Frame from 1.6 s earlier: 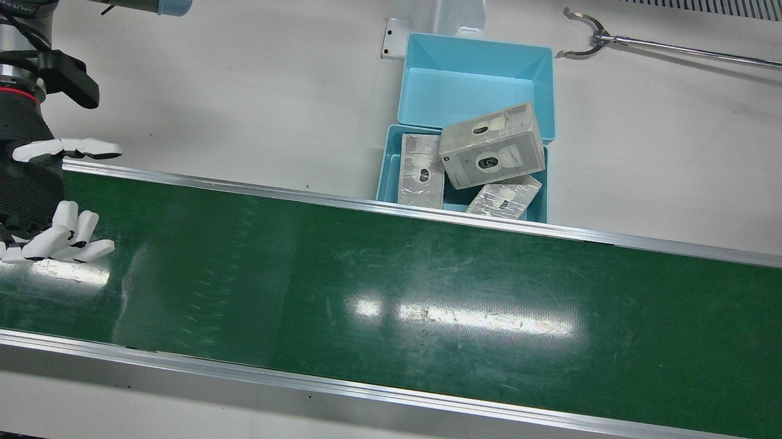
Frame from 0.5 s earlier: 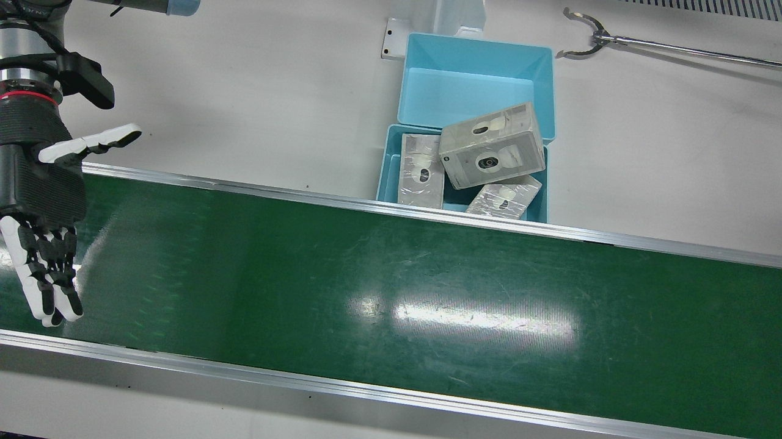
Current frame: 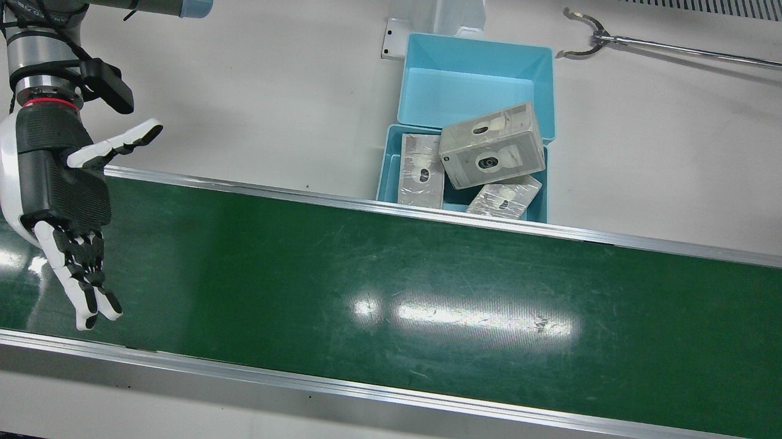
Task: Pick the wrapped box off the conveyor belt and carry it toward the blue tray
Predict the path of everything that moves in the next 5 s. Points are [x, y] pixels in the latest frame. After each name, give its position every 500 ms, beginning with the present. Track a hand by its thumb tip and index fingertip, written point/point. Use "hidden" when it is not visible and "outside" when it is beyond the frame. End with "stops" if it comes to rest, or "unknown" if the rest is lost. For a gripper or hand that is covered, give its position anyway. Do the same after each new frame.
plastic-wrapped white box: hidden hidden hidden hidden hidden hidden [771, 337] [764, 333] [754, 327] [743, 322] [726, 316]
five-fingered robot hand: [161, 124]/[119, 316] [170, 125]/[131, 315] [178, 125]/[144, 313] [186, 126]/[156, 312] [186, 125]/[158, 313] [188, 125]/[162, 313] [198, 126]/[176, 310] [215, 134]/[193, 309] [235, 144]/[212, 310] [256, 154]/[230, 311] [258, 155]/[228, 327]

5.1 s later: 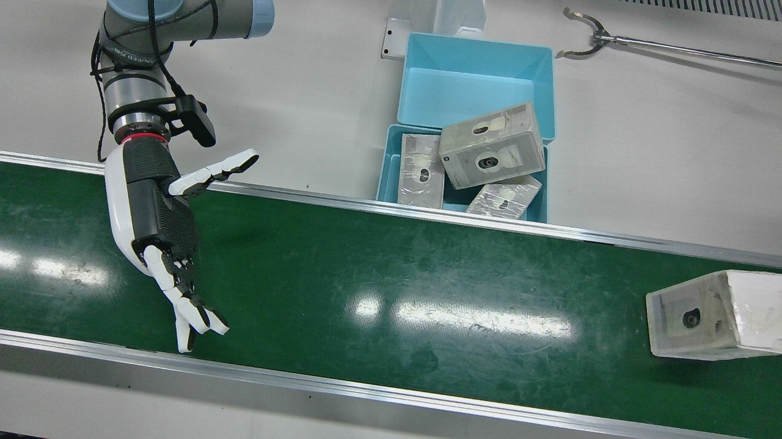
plastic-wrapped white box: [722, 315] [700, 312] [674, 308] [639, 303] [603, 298] [575, 293] [552, 290] [524, 286] [493, 282] [460, 277] [426, 272]
five-fingered robot hand: [258, 155]/[227, 330] [259, 159]/[224, 333] [259, 162]/[223, 334] [258, 160]/[224, 332] [257, 158]/[225, 331] [257, 158]/[226, 330] [258, 158]/[227, 330] [261, 160]/[232, 329] [266, 162]/[239, 327] [269, 164]/[244, 327] [270, 166]/[246, 328]

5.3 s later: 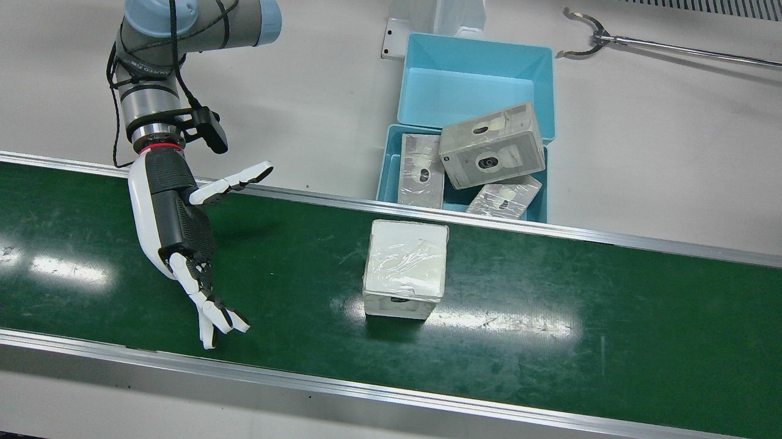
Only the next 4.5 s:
plastic-wrapped white box: [406, 270] [372, 265] [339, 261] [312, 256] [291, 251] [274, 243] [256, 235] [249, 224] [346, 174] [456, 121]
five-fingered robot hand: [271, 167]/[248, 328] [274, 168]/[251, 328] [276, 169]/[253, 327] [278, 170]/[254, 327] [278, 174]/[253, 321] [275, 183]/[248, 304] [273, 193]/[243, 287] [263, 185]/[230, 282] [358, 134]/[343, 226] [467, 78]/[472, 165]

